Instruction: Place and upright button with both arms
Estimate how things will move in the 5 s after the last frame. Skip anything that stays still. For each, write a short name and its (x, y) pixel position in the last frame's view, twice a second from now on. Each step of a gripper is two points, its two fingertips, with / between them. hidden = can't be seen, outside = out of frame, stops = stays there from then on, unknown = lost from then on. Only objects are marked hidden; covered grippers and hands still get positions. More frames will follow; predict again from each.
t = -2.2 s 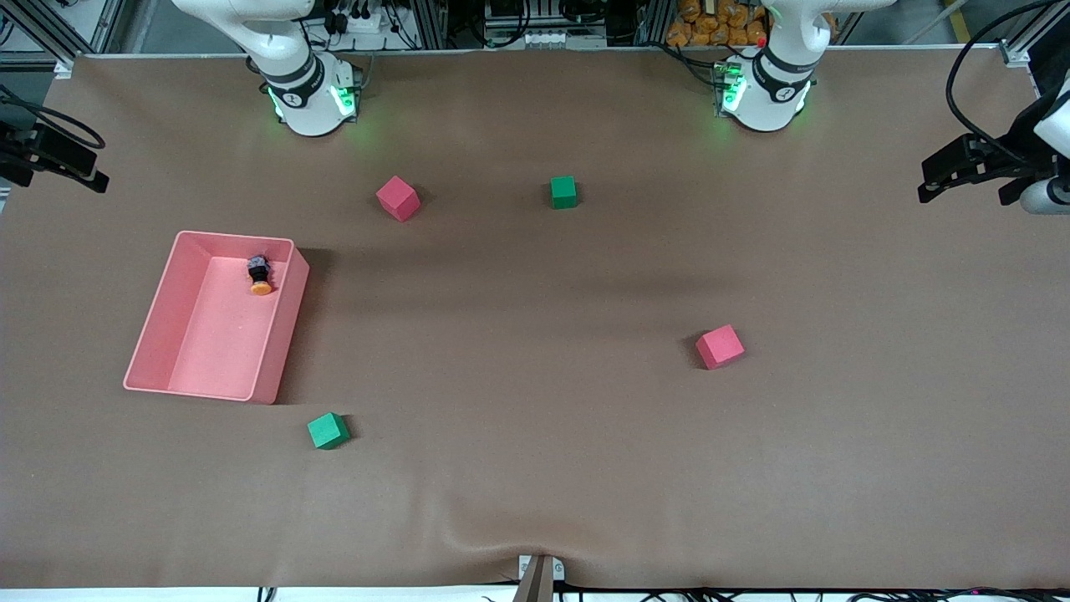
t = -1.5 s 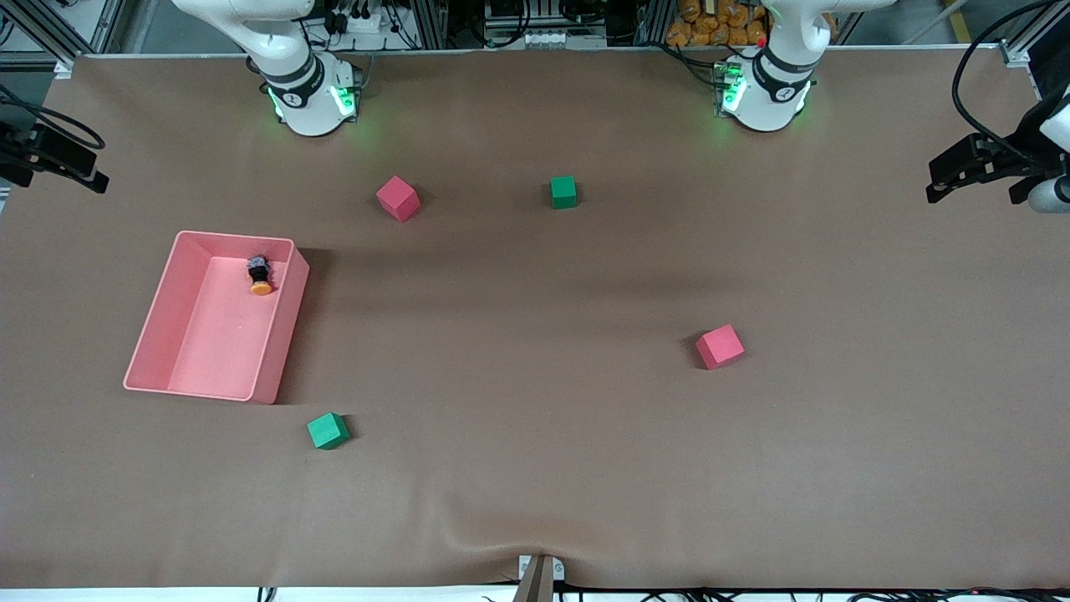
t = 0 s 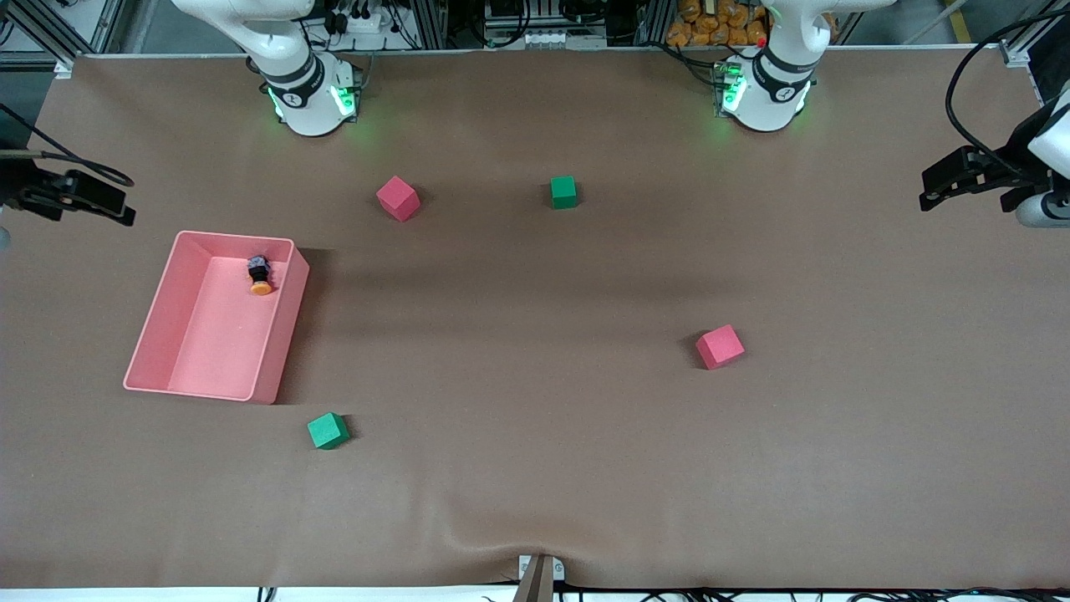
robot's right gripper: (65, 215)/(131, 219) (109, 253)/(167, 259) (138, 282)/(188, 290) (167, 294)/(212, 301) (195, 293)/(237, 299) (211, 284)/(251, 289) (218, 274)/(258, 280) (227, 277)/(266, 283) (233, 273)/(271, 279) (248, 270)/(271, 272) (251, 271)/(268, 273)

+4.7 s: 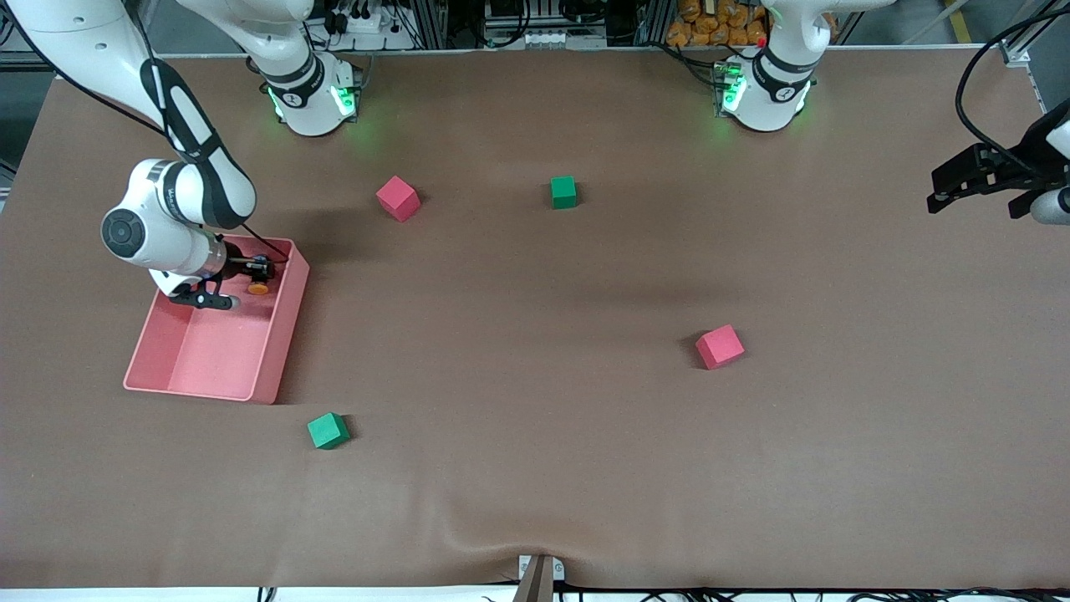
black push button with orange cap: (257, 274) (252, 283) (312, 292) (371, 301) (431, 311) hidden hidden hidden (572, 311) stops
robot's left gripper: (932, 208)/(1008, 211) (929, 211)/(1004, 215) (950, 209)/(1026, 215) (945, 208)/(1021, 216) (940, 212)/(1015, 220) (927, 219)/(1000, 227) (920, 225)/(991, 234) (890, 230)/(954, 241) (834, 234)/(896, 247) (738, 233)/(796, 248) (652, 249)/(706, 257)
robot's right gripper: (251, 270)/(269, 272) (244, 278)/(262, 280) (208, 292)/(228, 292) (260, 309)/(283, 304) (409, 311)/(431, 305) (518, 302)/(538, 298) (559, 305)/(578, 305) (553, 309)/(590, 308) (501, 323)/(550, 321) (353, 321)/(407, 318) (165, 271)/(223, 270)

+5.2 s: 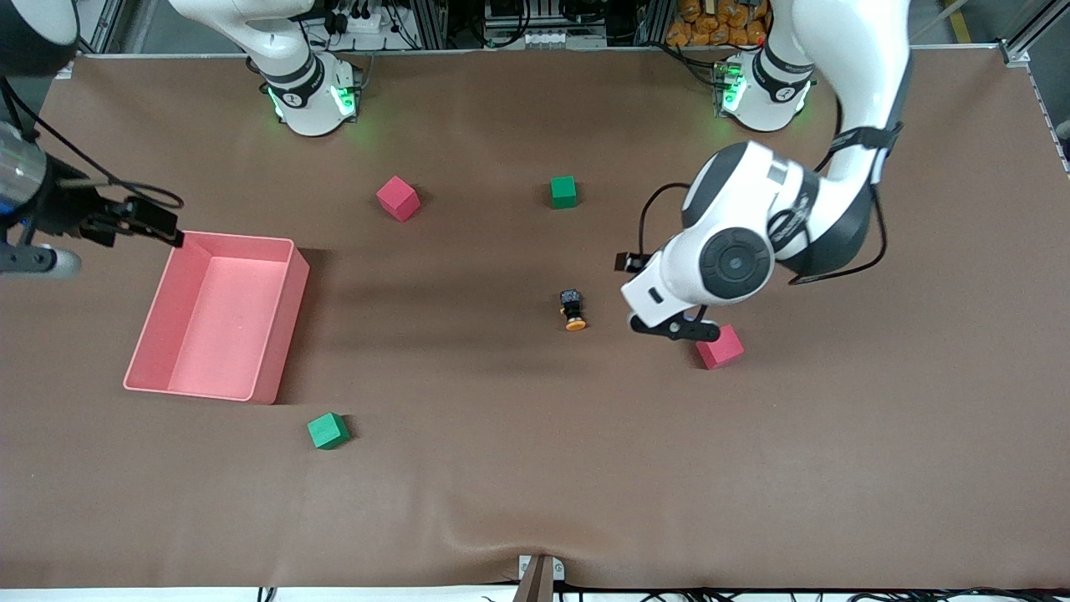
robot's left gripper: (631, 265)/(684, 272) (583, 286)/(631, 287) (563, 295)/(605, 294) (554, 301)/(593, 300) (557, 302)/(589, 301) (550, 304)/(581, 302) (551, 303)/(579, 302) (554, 305)/(580, 303) (559, 305)/(576, 304) (556, 307)/(574, 305) (550, 314)/(568, 311)
robot's right gripper: (116, 241)/(179, 241) (64, 219)/(131, 217) (47, 203)/(116, 200) (51, 205)/(121, 198) (44, 201)/(116, 195) (35, 196)/(107, 196) (31, 196)/(103, 196) (18, 196)/(90, 198) (23, 197)/(95, 199) stops

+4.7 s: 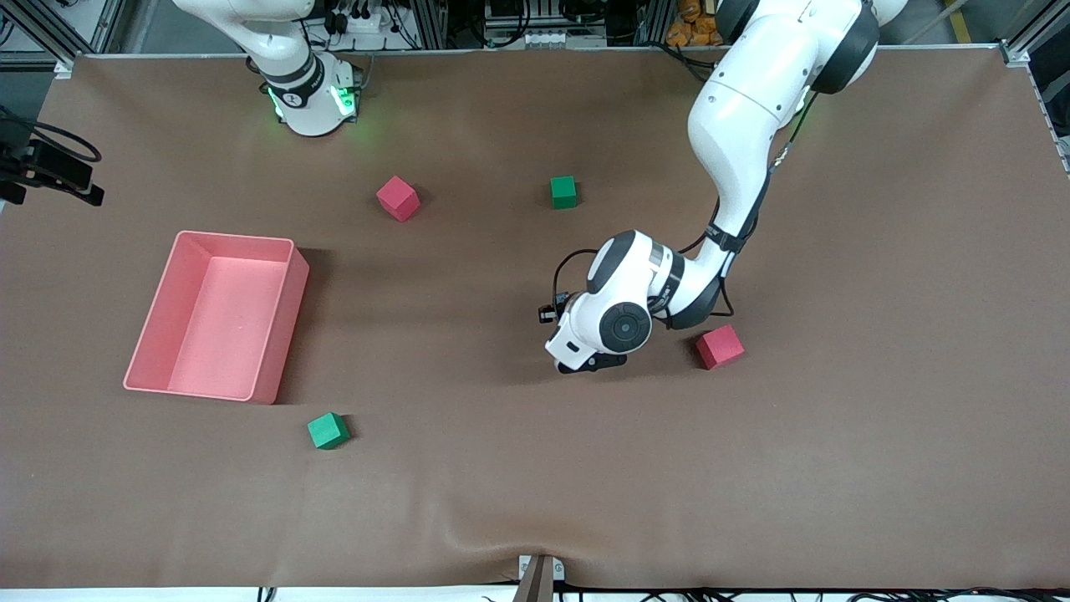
black push button with orange cap: (568, 313) hidden hidden hidden (555, 351) (547, 347) (537, 336) (537, 333) (543, 333) stops
robot's left gripper: (554, 309)/(572, 306) (550, 323)/(569, 320) (563, 352)/(583, 346) (556, 360)/(575, 353) (537, 348)/(557, 340) (532, 348)/(550, 339) (521, 335)/(539, 328) (528, 334)/(546, 326) (512, 333)/(552, 314) (494, 300)/(535, 277) (490, 263)/(536, 237)

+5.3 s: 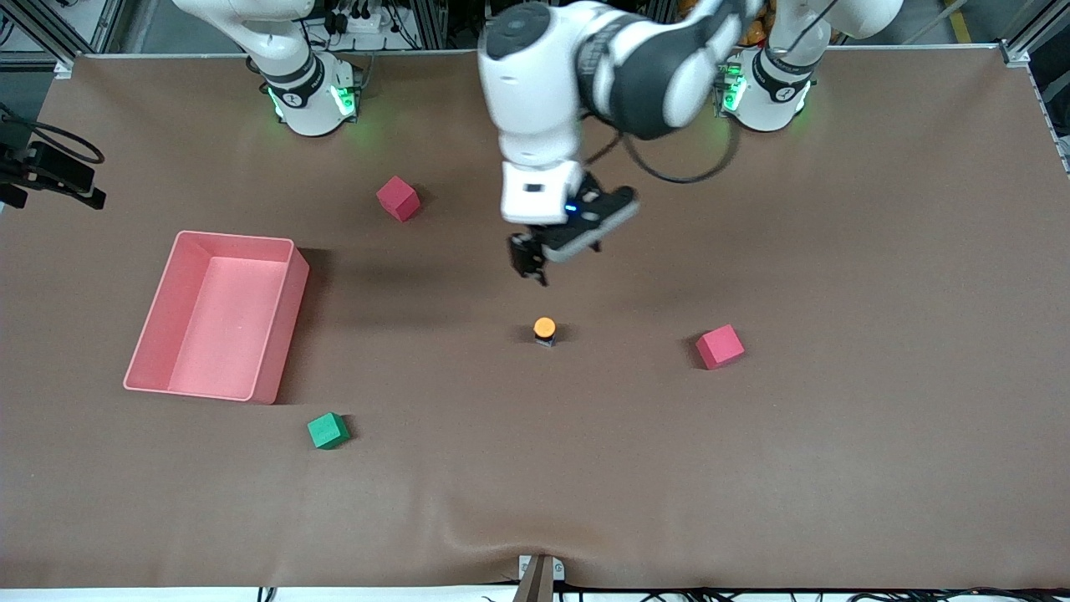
robot's left gripper: (544, 282)/(592, 250) (665, 293)/(713, 253) (795, 299)/(857, 268) (903, 290)/(975, 266) (953, 251)/(1027, 238) (936, 219)/(1008, 207) (942, 216)/(1014, 203) (950, 216)/(1023, 204) (949, 216)/(1022, 205) stops

